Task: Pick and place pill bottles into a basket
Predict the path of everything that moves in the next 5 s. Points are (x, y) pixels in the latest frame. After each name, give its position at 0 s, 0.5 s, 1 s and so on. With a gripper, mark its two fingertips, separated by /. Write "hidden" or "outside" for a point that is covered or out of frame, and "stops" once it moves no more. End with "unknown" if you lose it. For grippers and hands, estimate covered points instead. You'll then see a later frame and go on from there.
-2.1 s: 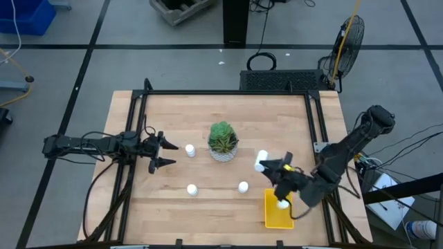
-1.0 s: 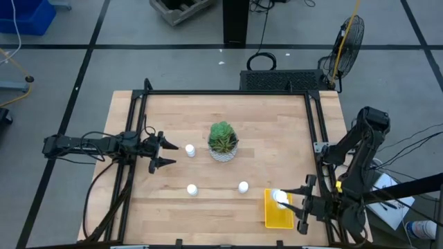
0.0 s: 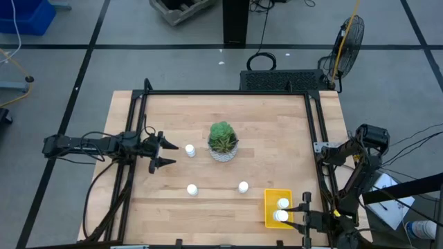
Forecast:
white pill bottle: (280, 216) (279, 218) (278, 221) (274, 219) stops
robot's right gripper: (283, 221)/(283, 213) (281, 227)/(281, 218) (279, 226)/(279, 218) (274, 219)/(274, 211) (272, 221)/(271, 213) (271, 225)/(270, 215) (270, 226)/(269, 214) (251, 199)/(249, 189) (249, 192)/(245, 180) (247, 190)/(243, 180) (244, 190)/(240, 180)

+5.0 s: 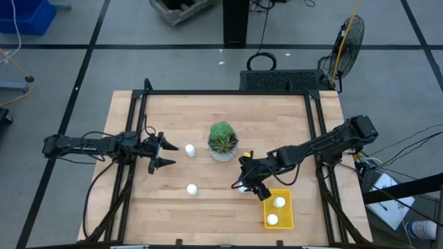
white pill bottle: (243, 187) (244, 188) (244, 189) (245, 189) (249, 188) (260, 192) (272, 204) (279, 210) (283, 214) stops
robot's right gripper: (244, 190)/(240, 180) (243, 192)/(239, 181) (246, 194)/(241, 184) (246, 194)/(242, 185) (249, 190)/(246, 183) (261, 194)/(259, 187) (275, 211)/(273, 203) (280, 214)/(277, 207) (284, 217)/(282, 209) (286, 219)/(284, 211) (285, 224)/(283, 216)

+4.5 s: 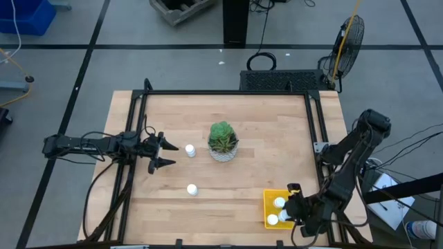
robot's left gripper: (179, 150)/(176, 162) (179, 150)/(176, 162) (179, 150)/(176, 162) (179, 150)/(176, 162) (179, 150)/(176, 163) (179, 150)/(176, 163) (179, 150)/(176, 162) (179, 150)/(176, 162) (179, 147)/(177, 160) (180, 142)/(181, 155) (185, 136)/(187, 149)
robot's right gripper: (286, 219)/(284, 211) (285, 224)/(283, 216) (283, 225)/(281, 217) (282, 226)/(280, 213) (273, 184)/(273, 173) (282, 182)/(279, 171) (290, 182)/(285, 172) stops

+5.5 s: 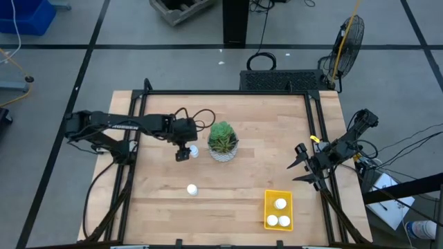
white pill bottle: (193, 151) (193, 151) (193, 151) (194, 151) (194, 151) (194, 151) (194, 151) (194, 151) (194, 151) (195, 154) (197, 163)
robot's left gripper: (189, 138)/(191, 150) (190, 141)/(191, 154) (193, 141)/(194, 154) (195, 145)/(196, 158) (195, 144)/(195, 157) (195, 144)/(196, 157) (194, 144)/(195, 157) (193, 143)/(194, 156) (194, 146)/(194, 153) (194, 148)/(195, 156) (198, 155)/(198, 163)

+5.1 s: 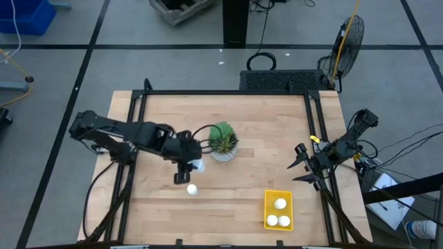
white pill bottle: (198, 165) (212, 178) (230, 191) (239, 191) (240, 188) (239, 187) (239, 185) (238, 183) (238, 180) stops
robot's left gripper: (197, 158)/(197, 166) (206, 172)/(205, 181) (231, 185)/(229, 194) (239, 183)/(238, 192) (240, 182)/(239, 191) (237, 181)/(235, 190) (236, 181)/(235, 189) (237, 177)/(236, 186) (238, 171)/(238, 179) stops
robot's right gripper: (292, 180)/(287, 170) (292, 180)/(287, 170) (292, 180)/(287, 170) (292, 180)/(287, 170) (292, 180)/(287, 170) (292, 180)/(287, 169) (292, 178)/(287, 168) (286, 177)/(281, 167) (270, 187)/(264, 177) (258, 198)/(251, 188) (248, 188)/(244, 177)

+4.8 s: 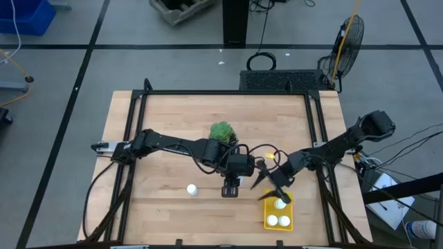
robot's left gripper: (238, 172)/(238, 180) (238, 172)/(238, 180) (238, 170)/(238, 179) (238, 169)/(238, 177) (238, 167)/(238, 176) (238, 166)/(239, 174) (238, 165)/(239, 174) (238, 162)/(239, 175) (228, 157)/(229, 170) (225, 155)/(225, 166) (243, 168)/(241, 177)
robot's right gripper: (257, 200)/(250, 190) (246, 183)/(243, 172) (243, 179)/(241, 168) (239, 180)/(237, 169) (237, 180)/(235, 169) (236, 179)/(234, 168) (236, 177)/(234, 168) (235, 177)/(234, 168) (235, 177)/(234, 168) (238, 175)/(237, 167) (240, 174)/(239, 165)

